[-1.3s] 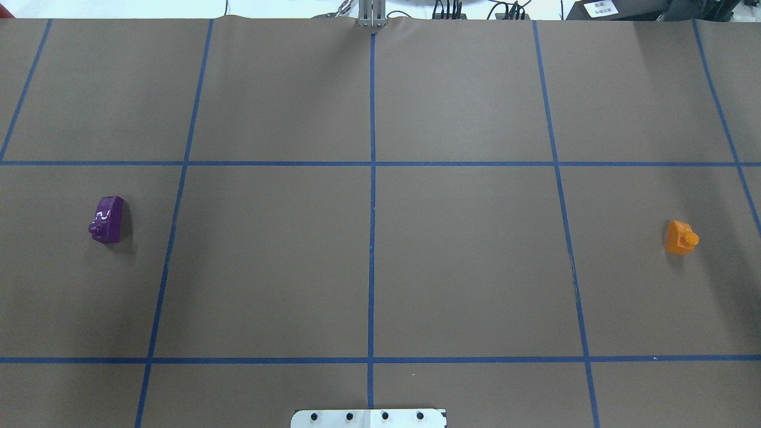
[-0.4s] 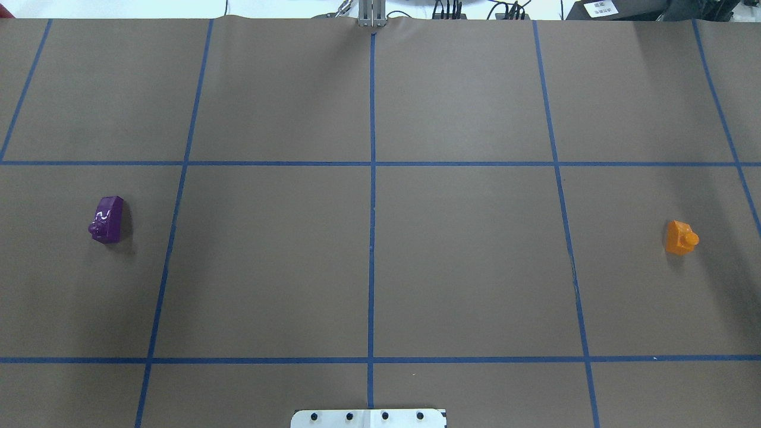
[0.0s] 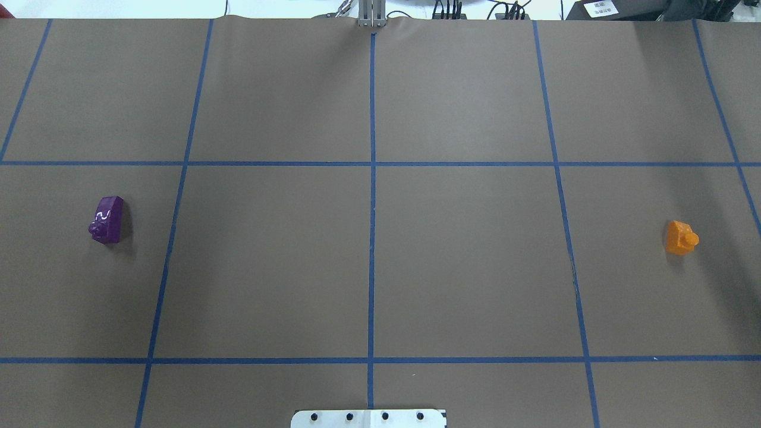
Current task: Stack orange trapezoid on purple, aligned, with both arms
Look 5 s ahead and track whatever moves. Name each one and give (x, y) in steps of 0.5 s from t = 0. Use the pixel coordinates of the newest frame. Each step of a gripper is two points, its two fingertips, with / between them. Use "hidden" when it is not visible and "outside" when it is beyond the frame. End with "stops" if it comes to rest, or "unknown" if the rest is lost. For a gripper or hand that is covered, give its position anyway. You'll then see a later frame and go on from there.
purple trapezoid block: (107, 220) (107, 220) (107, 220) (107, 220) (108, 219) (109, 219) (118, 207) (216, 166) (302, 166) (357, 176) (378, 187)
robot's left gripper: outside outside/(14, 165) (48, 206)/(97, 203) (73, 223)/(119, 223) (90, 234)/(133, 234) (107, 240)/(127, 241) (119, 228)/(136, 229) (206, 180)/(222, 185) (328, 184)/(341, 193) (370, 187)/(383, 196) (368, 198)/(381, 207)

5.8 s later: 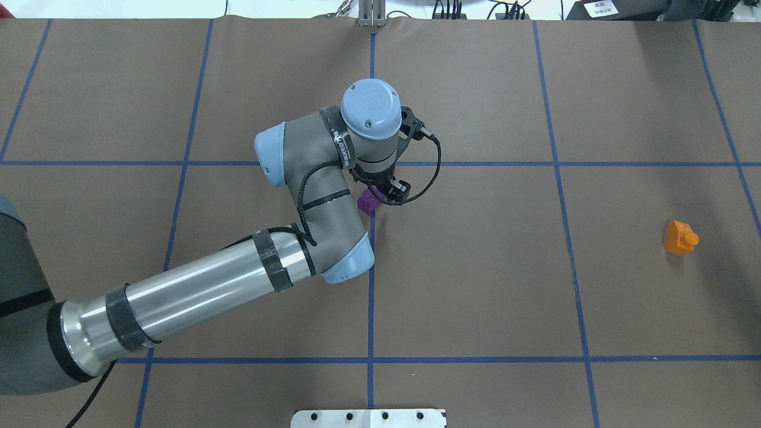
orange trapezoid block: (681, 238) (681, 238) (681, 238) (681, 238) (681, 239) (662, 222) (634, 196) (606, 170) (520, 158) (420, 148) (371, 150)
robot's left gripper: (355, 169)/(390, 189) (315, 100)/(357, 114) (245, 79)/(287, 93) (221, 79)/(264, 93) (216, 83)/(259, 97) (216, 84)/(259, 98) (211, 82)/(253, 96) (135, 71)/(177, 88) (28, 80)/(71, 101) outside/(26, 121) outside/(18, 136)
robot's right gripper: outside (722, 169)/outside (674, 215)/(719, 224) (662, 230)/(706, 239) (658, 234)/(701, 243) (660, 240)/(691, 246) (663, 236)/(679, 240) (607, 180)/(623, 187) (497, 133)/(515, 140) (388, 132)/(404, 141) (358, 159)/(372, 167)

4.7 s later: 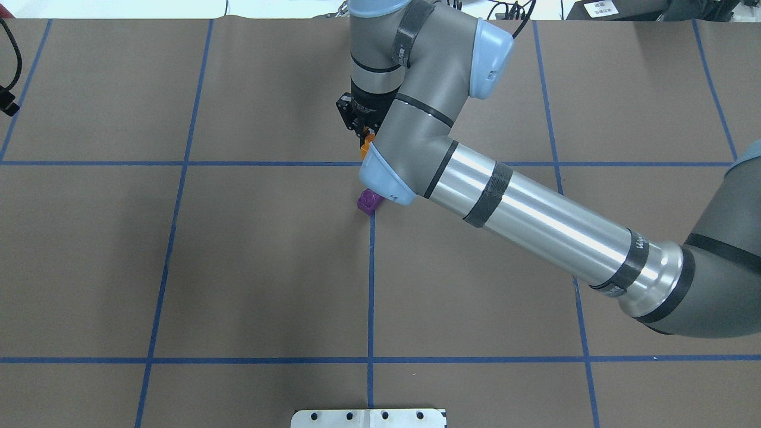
orange trapezoid block: (372, 144) (369, 156) (366, 167) (370, 173) (370, 175) (368, 180) (372, 185) (372, 188) stops
robot's right gripper: (366, 147)/(381, 156) (359, 162)/(373, 170) (359, 168)/(370, 178) (361, 174)/(372, 184) (359, 177)/(370, 187) (358, 180)/(369, 190) (363, 184)/(374, 195) (363, 189)/(374, 199) stops

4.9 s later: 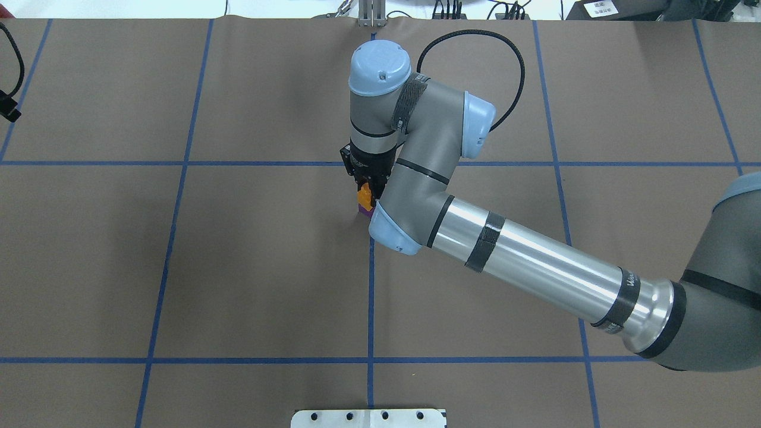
robot's left gripper: outside/(23, 135) outside/(23, 135) outside/(23, 135) outside/(25, 133) outside/(23, 131) outside outside outside outside stops
robot's right gripper: (363, 193)/(374, 203) (362, 194)/(374, 204) (360, 190)/(382, 210) (355, 164)/(390, 195) (445, 120)/(488, 148) (628, 134)/(675, 133) outside outside outside outside outside

